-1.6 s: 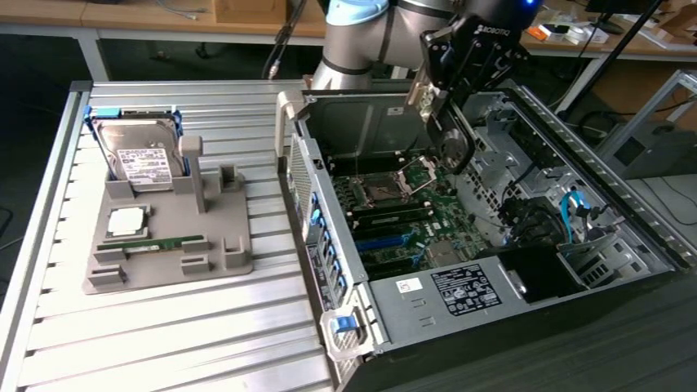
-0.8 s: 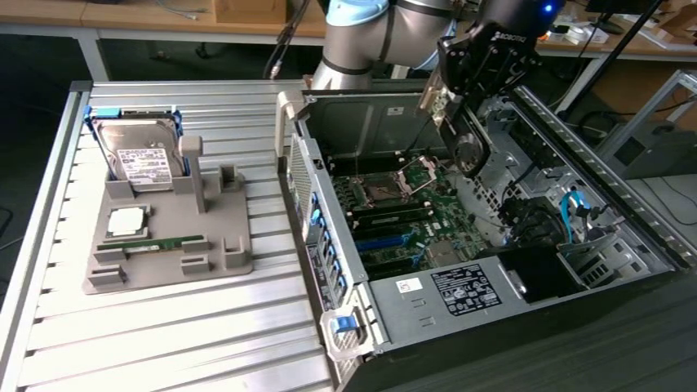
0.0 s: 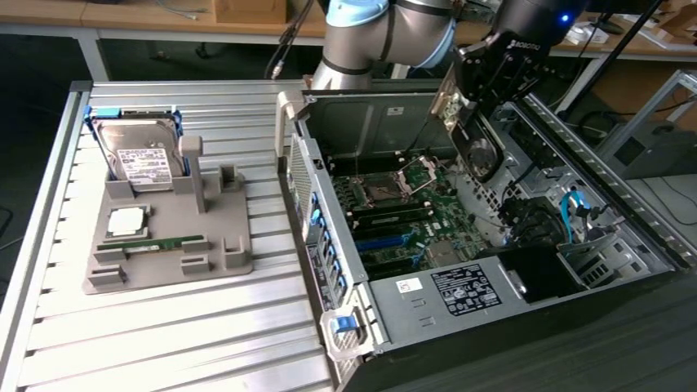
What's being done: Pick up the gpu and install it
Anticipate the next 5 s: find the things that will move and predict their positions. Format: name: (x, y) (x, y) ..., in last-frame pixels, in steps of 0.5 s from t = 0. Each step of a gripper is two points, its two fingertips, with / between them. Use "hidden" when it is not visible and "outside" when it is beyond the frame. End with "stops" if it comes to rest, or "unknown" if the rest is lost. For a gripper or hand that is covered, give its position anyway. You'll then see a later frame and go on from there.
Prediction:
graphics card: (467, 134) (469, 138) (471, 143) (473, 147) (475, 152) (475, 156) stops
gripper: (478, 122)/(467, 121) (481, 127)/(470, 127) (480, 133)/(470, 132) (480, 137)/(470, 137) (481, 142)/(471, 141) (482, 145)/(471, 145) (482, 148)/(472, 148) stops

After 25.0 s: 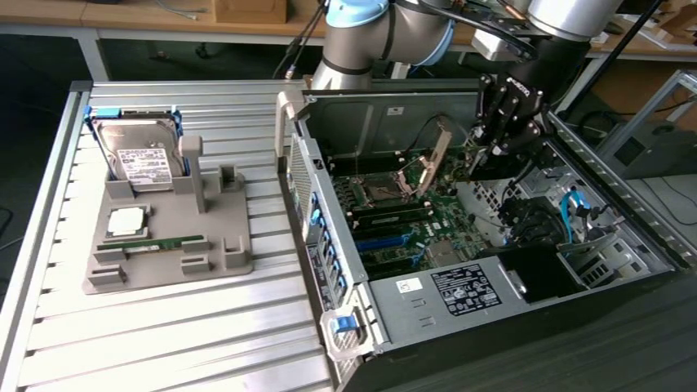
graphics card: (476, 161) (473, 159) (471, 158) (468, 157) (466, 159) (465, 160) (463, 162) (460, 164) (457, 165) (454, 167) (450, 169)
gripper: (480, 153)/(486, 162) (475, 146)/(481, 155) (473, 145)/(478, 154) (471, 148)/(477, 157) (470, 150)/(475, 159) (469, 152)/(474, 161) (468, 153)/(473, 163) (466, 155)/(471, 164) (461, 156)/(466, 165) (457, 157)/(463, 167) (452, 159)/(457, 169)

